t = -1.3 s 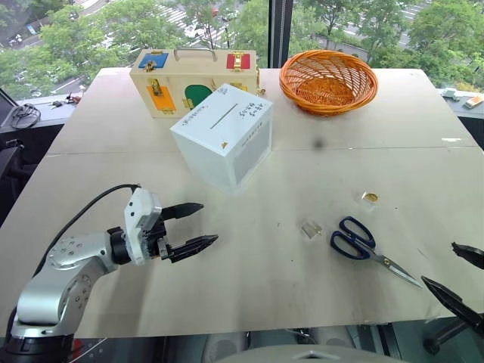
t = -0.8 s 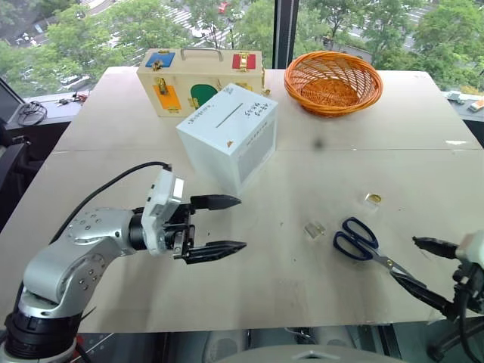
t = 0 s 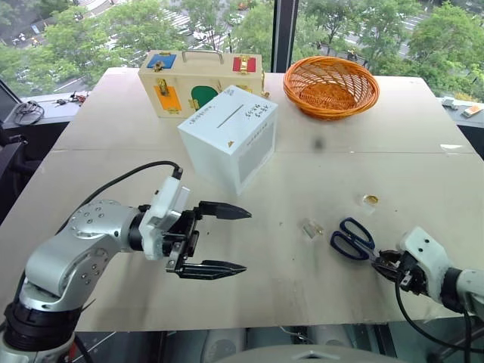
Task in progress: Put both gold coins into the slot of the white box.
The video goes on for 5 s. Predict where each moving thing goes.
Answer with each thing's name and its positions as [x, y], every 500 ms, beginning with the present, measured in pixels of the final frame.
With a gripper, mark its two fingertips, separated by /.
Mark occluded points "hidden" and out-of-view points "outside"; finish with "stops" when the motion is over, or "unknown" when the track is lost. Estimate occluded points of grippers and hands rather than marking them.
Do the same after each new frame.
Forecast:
blue-handled scissors: [371, 249] [390, 239] [409, 229] [425, 222] stops
gold coin: [374, 198] [374, 198] [374, 198] [374, 198] [376, 197] [376, 197] [377, 192] [353, 184] [306, 180] [299, 182] [296, 187]
left gripper: [252, 216]/[247, 268] [252, 211]/[249, 263] [252, 207]/[251, 257] [254, 203]/[254, 251] [256, 201]/[258, 248] [257, 200]/[261, 247] [261, 189]/[268, 232] [275, 173]/[283, 207] [293, 168]/[296, 187] [296, 172]/[297, 185] [294, 183]/[295, 189]
right gripper: [379, 253]/[371, 264] [404, 238]/[388, 251] [429, 223]/[405, 239] [436, 203]/[410, 220] [394, 192]/[385, 201] [379, 195]/[377, 200] [378, 191]/[376, 194] [354, 182]/[352, 188] [309, 177]/[306, 185] [301, 179]/[296, 188] [298, 183]/[293, 193]

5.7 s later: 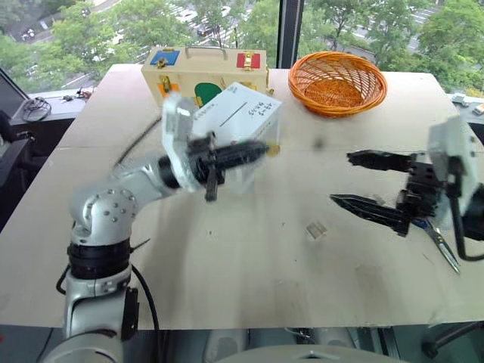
gold coin: [272, 150] [229, 73] [222, 110] [226, 112] [228, 111] hidden hidden hidden hidden hidden hidden
left gripper: [268, 146]/[269, 150] [229, 70]/[229, 73] [222, 105]/[222, 108] [226, 108]/[227, 111] [235, 110]/[235, 113] [246, 126]/[247, 138] [247, 161]/[251, 190] [244, 200]/[246, 232] [245, 201]/[248, 233] [247, 201]/[250, 233] [252, 200]/[255, 231]
right gripper: [347, 157]/[330, 196] [382, 135]/[355, 185] [365, 144]/[340, 196] [363, 147]/[339, 198] [363, 153]/[341, 203] [357, 170]/[334, 211] [342, 202]/[320, 226] [331, 219]/[317, 235] [325, 221]/[318, 231] [320, 223]/[318, 228] [319, 219]/[317, 223]

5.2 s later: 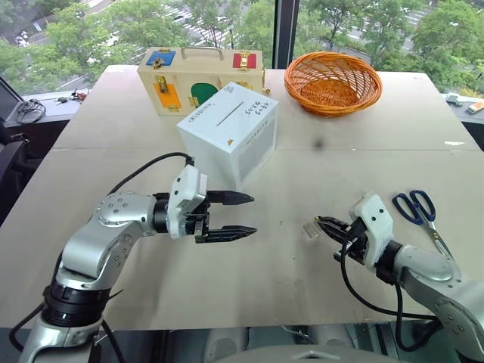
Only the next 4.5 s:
gold coin: [317, 222] [308, 204] [298, 200] [297, 198] [298, 197] [279, 155] [239, 104] [226, 106] hidden hidden
left gripper: [254, 199]/[257, 230] [271, 188]/[273, 214] [286, 186]/[286, 205] [291, 188]/[291, 201] [295, 190]/[295, 197] [277, 152]/[278, 155] [238, 101]/[239, 104] [227, 102]/[227, 105] [234, 109]/[234, 113] [244, 92]/[244, 96]
right gripper: [318, 217]/[316, 222] [310, 199]/[309, 204] [301, 194]/[300, 200] [302, 190]/[297, 204] [305, 186]/[295, 209] [337, 180]/[322, 218] [367, 170]/[348, 219] [364, 168]/[344, 218] [362, 168]/[342, 217] [364, 166]/[342, 213]

